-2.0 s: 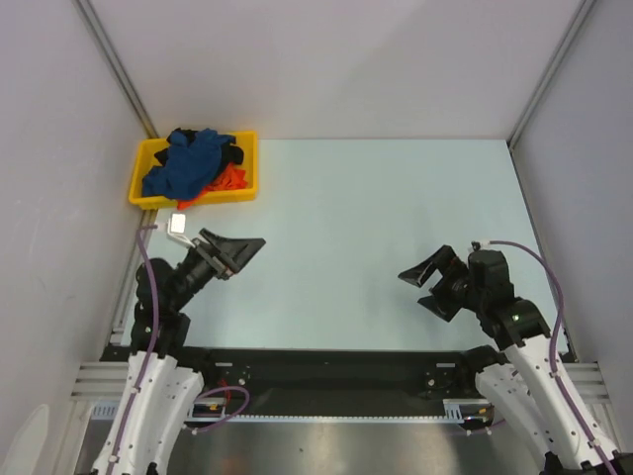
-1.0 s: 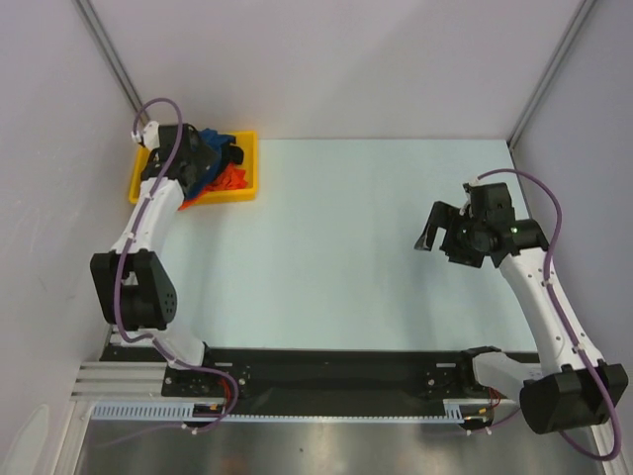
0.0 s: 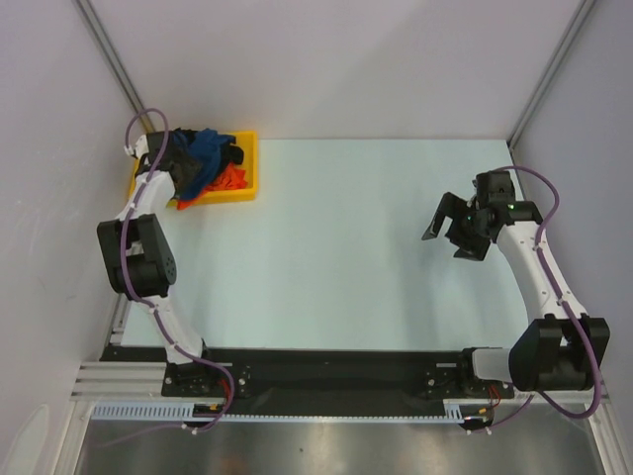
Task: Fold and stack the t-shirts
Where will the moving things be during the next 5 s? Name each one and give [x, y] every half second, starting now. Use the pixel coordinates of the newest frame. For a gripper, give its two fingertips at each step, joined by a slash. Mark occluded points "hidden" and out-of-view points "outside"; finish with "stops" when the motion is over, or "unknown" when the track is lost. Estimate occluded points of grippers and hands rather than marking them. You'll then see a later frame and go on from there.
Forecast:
blue t-shirt with cartoon print: [189, 164] [192, 162] [197, 144] [289, 147] [322, 274] [324, 312] [324, 312] [325, 310] [339, 285] [375, 229] [334, 170]
robot's left gripper: [185, 187]/[196, 171] [199, 175]/[199, 175] [198, 123]/[198, 123] [233, 24]/[233, 24] [267, 207]/[297, 204] [326, 297]/[346, 308] [333, 304]/[356, 320] [339, 308]/[345, 312] [360, 232]/[360, 232] [300, 160]/[300, 160] [247, 93]/[247, 93]
robot's right gripper: [425, 237]/[454, 254] [422, 237]/[450, 253] [393, 239]/[424, 248] [385, 224]/[415, 233] [392, 250]/[423, 257] [381, 310]/[402, 316] [382, 299]/[405, 308] [384, 303]/[393, 306] [438, 248]/[438, 248] [481, 202]/[481, 202] [437, 137]/[437, 137]

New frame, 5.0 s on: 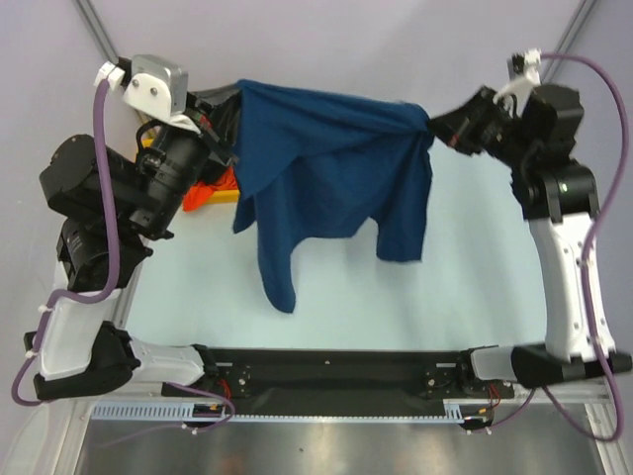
blue t-shirt with cartoon print: [331, 166] [332, 235] [343, 272] [343, 272] [343, 272] [355, 267] [381, 254] stops
robot's left gripper: [241, 82]/[241, 82] [293, 225]/[307, 235] [266, 250]/[299, 259] [233, 264]/[261, 254] [227, 284]/[253, 267] [225, 281]/[252, 264] [233, 284]/[262, 270] [255, 294]/[282, 280] [270, 307]/[291, 292] [273, 308]/[288, 295] [281, 301]/[288, 296]
robot's right gripper: [429, 123]/[429, 123] [431, 232]/[441, 239] [407, 255]/[433, 269] [399, 281]/[411, 290] [396, 294]/[408, 302] [416, 284]/[416, 284] [472, 198]/[480, 203] [431, 246]/[454, 262] [432, 275]/[447, 289] [438, 281]/[449, 291] [454, 293]/[462, 301]

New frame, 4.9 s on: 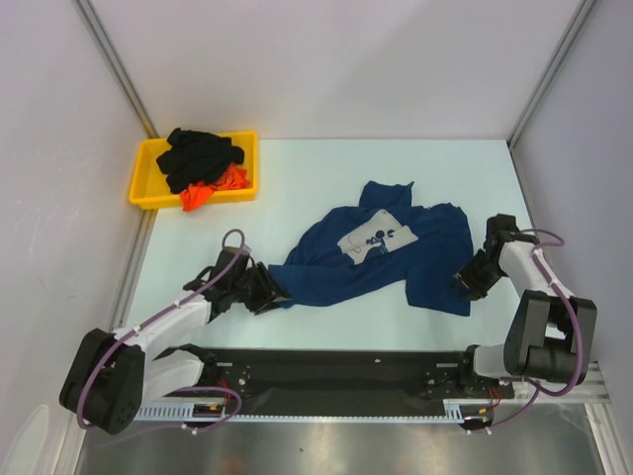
blue t-shirt with cartoon print: [384, 253] [384, 253] [384, 250] [379, 219] [389, 126] [357, 188] [360, 234] stops
robot's left gripper: [280, 303]/[289, 297] [285, 291]/[286, 290] [284, 275]/[284, 275] [287, 192]/[287, 192] [265, 31]/[265, 31] [274, 216]/[274, 216] [229, 269]/[257, 257] [242, 269]/[266, 257] [247, 268]/[264, 258] [246, 285]/[264, 274] [254, 288]/[266, 279]
robot's right gripper: [453, 291]/[460, 298] [452, 304]/[462, 315] [452, 307]/[453, 308] [471, 208]/[471, 208] [566, 34]/[566, 34] [454, 249]/[454, 249] [446, 300]/[460, 309] [438, 279]/[453, 289] [440, 263]/[454, 273] stops

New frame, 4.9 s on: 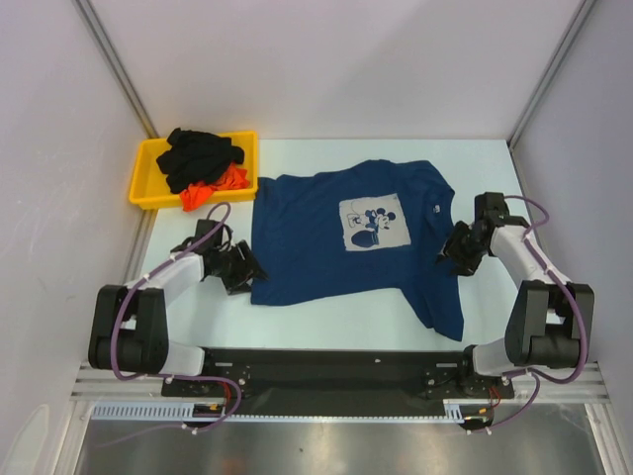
robot's left gripper: [253, 288]/[267, 278] [266, 277]/[270, 275] [270, 254]/[279, 248] [244, 277]/[261, 266] [247, 291]/[262, 280] [253, 290]/[272, 275] [253, 294]/[267, 283] [253, 314]/[265, 300] [251, 319]/[260, 306] [252, 313]/[261, 301] [253, 313]/[262, 300]
robot's right gripper: [436, 263]/[449, 272] [439, 261]/[452, 270] [437, 263]/[450, 272] [405, 266]/[417, 274] [391, 280]/[401, 288] [421, 256]/[434, 264] [382, 256]/[401, 262] [404, 256]/[424, 264] [408, 257]/[429, 265] [413, 258]/[433, 266] [415, 260]/[435, 268]

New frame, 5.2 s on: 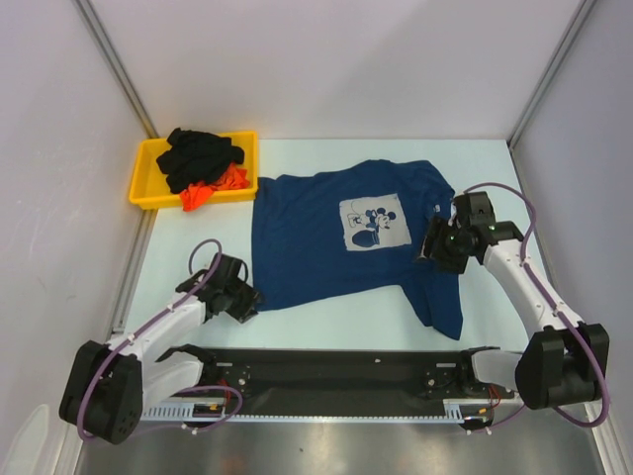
blue t-shirt with cartoon print: [360, 236] [360, 235] [360, 234] [360, 234] [360, 234] [360, 234] [359, 232] [356, 221] [372, 193] [378, 226] [373, 297]
robot's left gripper: [255, 311]/[262, 301] [250, 306]/[250, 306] [232, 268]/[232, 268] [244, 252]/[244, 252] [248, 248]/[248, 248] [248, 248]/[248, 248] [247, 251]/[247, 251] [241, 250]/[241, 250] [220, 186]/[220, 186] [143, 165]/[143, 165] [226, 154]/[226, 154]
robot's right gripper: [415, 259]/[436, 268] [418, 260]/[438, 269] [427, 289]/[439, 297] [435, 325]/[445, 333] [439, 327]/[448, 334] [438, 331]/[443, 336] [440, 323]/[440, 323] [453, 238]/[453, 238] [516, 144]/[516, 144] outside [536, 138]/[536, 138]

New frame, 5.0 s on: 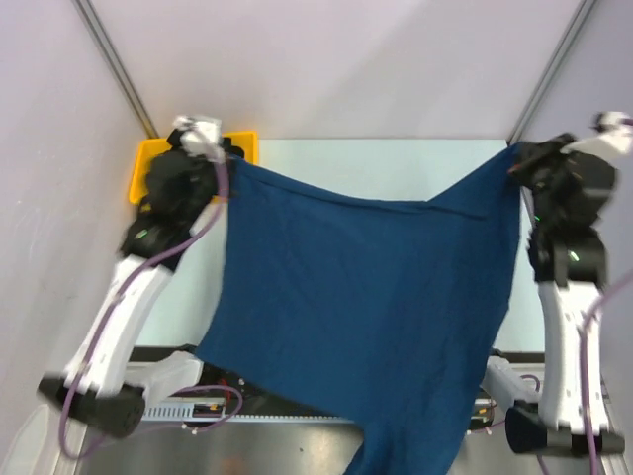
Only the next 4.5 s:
blue t-shirt with cartoon print: [373, 302] [368, 280] [364, 275] [364, 284] [361, 289] stops
robot's left gripper: [234, 159]/[234, 159] [274, 192]/[274, 192] [272, 174]/[272, 174] [263, 198]/[263, 198] [254, 211]/[254, 211] [255, 222]/[255, 222] [253, 226]/[254, 226] [243, 218]/[248, 218] [261, 216]/[271, 215] [271, 222]/[280, 221]
robot's right gripper: [525, 143]/[525, 143] [472, 187]/[472, 187] [472, 186]/[472, 186] [471, 221]/[471, 221] [476, 254]/[476, 254] [475, 280]/[475, 280] [473, 282]/[473, 282] [462, 307]/[464, 308] [455, 262]/[473, 278] [457, 243]/[469, 254]

